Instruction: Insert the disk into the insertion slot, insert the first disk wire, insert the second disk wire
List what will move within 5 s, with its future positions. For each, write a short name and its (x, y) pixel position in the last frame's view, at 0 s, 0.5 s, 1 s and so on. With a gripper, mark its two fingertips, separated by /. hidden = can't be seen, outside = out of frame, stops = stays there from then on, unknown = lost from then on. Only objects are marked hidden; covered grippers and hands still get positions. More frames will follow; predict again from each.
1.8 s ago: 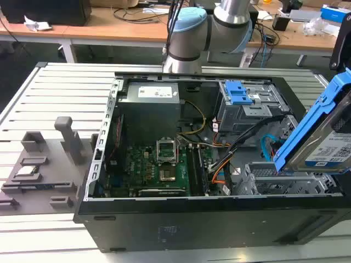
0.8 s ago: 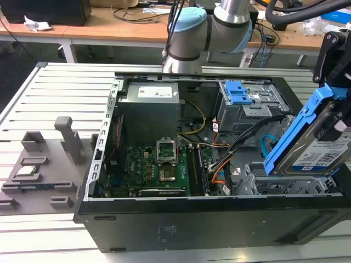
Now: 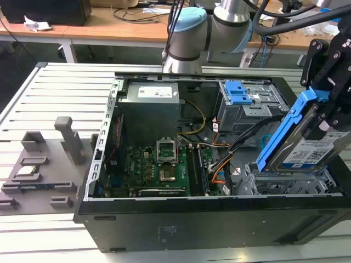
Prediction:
hard disk in blue caddy: (318, 133) (312, 135) (307, 138) (303, 141) (300, 144) (298, 146) (297, 147) (295, 149) (289, 158) (280, 172) (272, 183)
black two-finger gripper: (310, 138)/(308, 131) (305, 140)/(303, 133) (301, 142)/(299, 136) (298, 145)/(296, 139) (296, 148)/(294, 142) (294, 151)/(292, 144) (293, 152)/(291, 146) (291, 154)/(290, 148) (291, 155)/(288, 146) (291, 156)/(285, 142) (291, 156)/(283, 139)

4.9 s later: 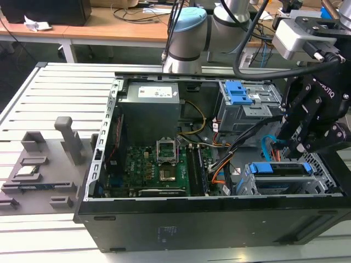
black two-finger gripper: (291, 157)/(283, 138) (288, 151)/(285, 143) (287, 149)/(286, 145) (287, 149)/(286, 145) (288, 149)/(287, 146) (293, 149)/(291, 146) (297, 147)/(295, 144) (291, 139)/(290, 135) (291, 140)/(287, 132) (291, 142)/(286, 132) (290, 144)/(285, 135)

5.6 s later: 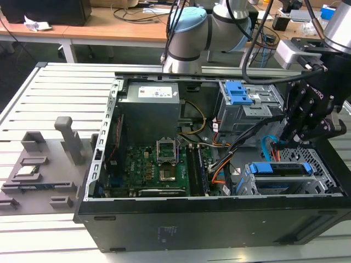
red and orange power wire with black connector: (278, 150) (278, 150) (278, 150) (278, 150) (279, 152) (280, 155) (281, 156) stops
black two-finger gripper: (289, 147)/(284, 139) (289, 147)/(285, 140) (288, 146)/(286, 142) (288, 147)/(287, 143) (290, 152)/(288, 148) (292, 160)/(291, 156) (293, 163)/(292, 159) (294, 164)/(292, 161) (294, 166)/(292, 162) stops

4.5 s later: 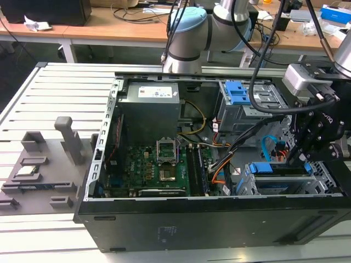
black two-finger gripper: (294, 167)/(292, 163) (294, 167)/(293, 164) (295, 168)/(293, 164) (296, 169)/(294, 165) (297, 162)/(295, 158) (298, 154)/(296, 150) (299, 146)/(297, 142) (301, 142)/(299, 138) (302, 140)/(301, 136) stops

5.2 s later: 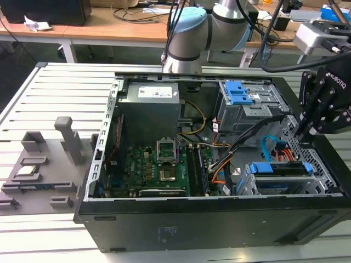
black two-finger gripper: (304, 142)/(299, 133) (295, 144)/(290, 135) (288, 146)/(284, 137) (286, 148)/(281, 139) (283, 150)/(278, 141) (280, 152)/(275, 143) (278, 153)/(275, 145) (278, 152)/(276, 148) (279, 155)/(277, 151) (281, 159)/(279, 155) (283, 163)/(281, 159)

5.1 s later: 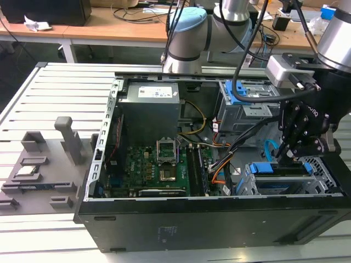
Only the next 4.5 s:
black two-finger gripper: (283, 163)/(281, 159) (283, 164)/(282, 160) (284, 165)/(282, 161) (284, 166)/(282, 162) (284, 168)/(281, 162) (284, 168)/(281, 160) (288, 161)/(284, 152) (295, 146)/(291, 138) (301, 136)/(296, 128) (304, 131)/(299, 123)

